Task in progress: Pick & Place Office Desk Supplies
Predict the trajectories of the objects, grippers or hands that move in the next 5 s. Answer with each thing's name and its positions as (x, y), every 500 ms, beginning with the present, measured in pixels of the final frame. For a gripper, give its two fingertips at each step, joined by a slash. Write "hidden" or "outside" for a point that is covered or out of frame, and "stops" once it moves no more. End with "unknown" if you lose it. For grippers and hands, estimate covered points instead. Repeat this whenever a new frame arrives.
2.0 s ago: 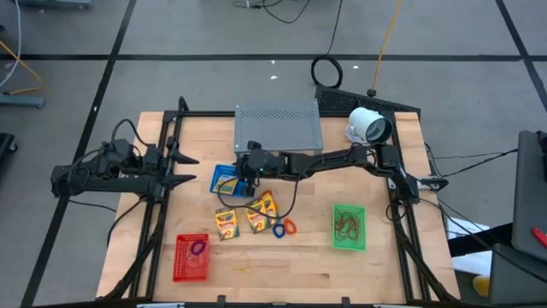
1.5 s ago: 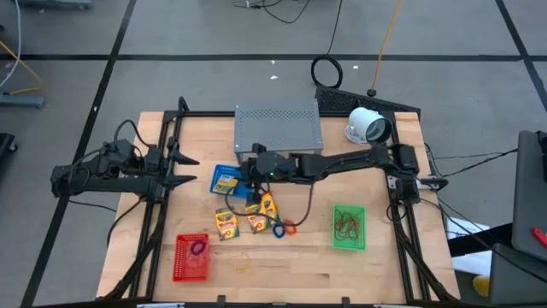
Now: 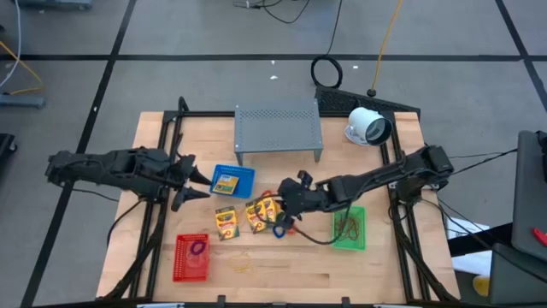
robot's left gripper: (213, 185)/(210, 197) (221, 200)/(219, 210) (233, 222)/(233, 222) (240, 221)/(240, 221) stops
robot's right gripper: (275, 199)/(277, 194) (285, 191)/(287, 186) (289, 204)/(289, 200) (284, 203)/(285, 198) (285, 205)/(286, 200) (277, 207)/(279, 202) (272, 208)/(274, 204) (268, 210)/(270, 205) (265, 211)/(267, 207) (263, 217)/(266, 213) (264, 216)/(267, 213)

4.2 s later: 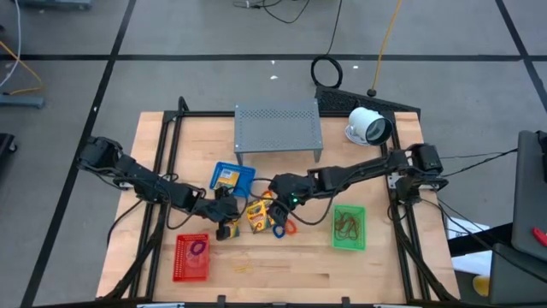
robot's right gripper: (265, 211)/(267, 207) (263, 215)/(265, 212) (264, 218)/(267, 216) (263, 213)/(266, 211) (262, 217)/(265, 215) (262, 215)/(265, 213) (259, 212)/(262, 210) (259, 218)/(262, 216) (257, 219)/(260, 217) (256, 219)/(259, 218) (261, 222)/(264, 221)

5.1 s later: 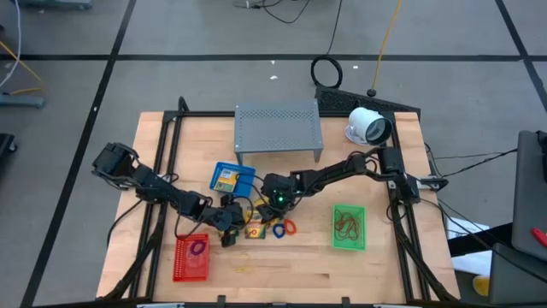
robot's left gripper: (246, 224)/(246, 224) (246, 224)/(246, 224) (247, 225)/(247, 225) (249, 227)/(249, 227) (247, 226)/(247, 226) (245, 229)/(245, 230) (244, 225)/(244, 230) (239, 224)/(239, 229) (236, 223)/(235, 227) (237, 217)/(238, 221) (237, 210)/(237, 214)
robot's right gripper: (262, 222)/(266, 221) (265, 220)/(269, 218) (264, 215)/(267, 213) (254, 213)/(258, 212) (256, 218)/(256, 218) (257, 221)/(257, 221) (261, 219)/(261, 219) (264, 209)/(264, 209) (266, 210)/(266, 210) (270, 215)/(274, 211) (269, 218)/(274, 217)

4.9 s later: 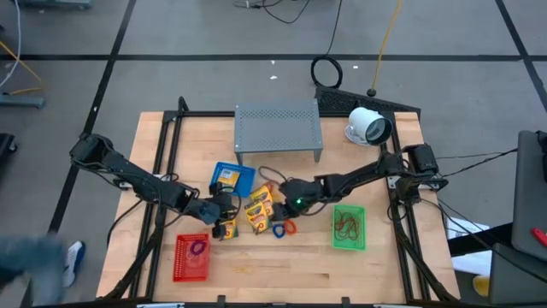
robot's left gripper: (238, 209)/(238, 214) (236, 208)/(236, 212) (236, 208)/(237, 212) (236, 208)/(237, 212) (237, 208)/(237, 213) (237, 208)/(237, 213) (237, 208)/(237, 213) (236, 209)/(237, 214) (236, 210)/(237, 214) (236, 210)/(236, 214) (226, 200)/(226, 205)
robot's right gripper: (269, 219)/(273, 218) (272, 218)/(276, 217) (272, 220)/(277, 219) (270, 220)/(275, 219) (268, 219)/(272, 218) (267, 219)/(273, 218) (266, 221)/(273, 220) (261, 227)/(268, 226) (255, 228)/(258, 227) (258, 233)/(259, 233) (262, 231)/(262, 231)

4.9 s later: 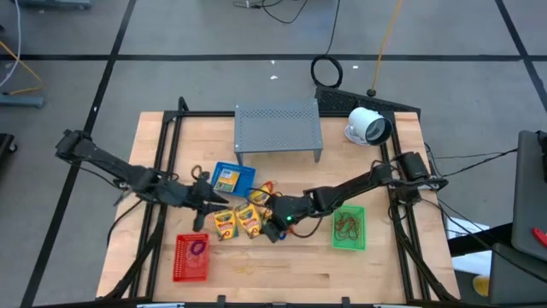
yellow crayon box: (250, 221) (255, 211) (254, 198) (243, 181) (237, 171) (235, 171) (235, 172) (236, 177) stops
robot's left gripper: (229, 203)/(229, 207) (222, 196)/(221, 201) (219, 190)/(219, 195) (210, 182)/(209, 187) (202, 175)/(201, 180) stops
robot's right gripper: (259, 232)/(259, 232) (273, 233)/(274, 232) (261, 206)/(261, 205) (253, 188)/(253, 187) (246, 179)/(247, 178) (241, 174)/(241, 173) (245, 179)/(246, 178) (247, 185)/(247, 184) (246, 188)/(247, 181) (249, 183)/(251, 176) (257, 177)/(260, 168)

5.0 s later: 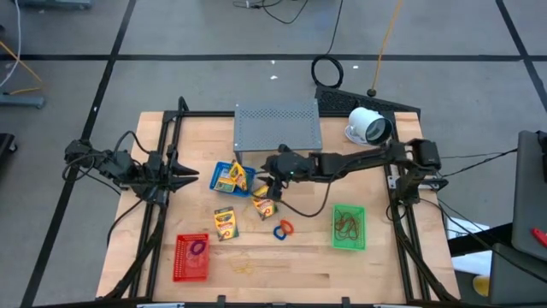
blue plastic basket: (232, 180) (232, 180) (232, 180) (232, 180) (232, 180) (232, 180) (232, 182) (229, 187) stops
yellow crayon box: (227, 180) (227, 180) (227, 180) (227, 180) (227, 180) (227, 180) (226, 185) (224, 192) stops
robot's left gripper: (200, 174)/(199, 179) (203, 176)/(203, 181) (205, 173)/(206, 177) (209, 186)/(210, 190) (214, 176)/(215, 178) (220, 179)/(220, 179) (226, 193)/(226, 193) (228, 202)/(228, 203) (236, 186)/(237, 191) (219, 177)/(219, 185) (205, 179)/(203, 187)
robot's right gripper: (257, 177)/(260, 168) (264, 189)/(266, 181) (268, 191)/(271, 182) (267, 189)/(271, 181) (267, 189)/(270, 182) (268, 189)/(271, 182) (270, 192)/(273, 184) (270, 192)/(273, 184) (270, 197)/(272, 190) (273, 195)/(277, 190) (270, 198)/(275, 195)

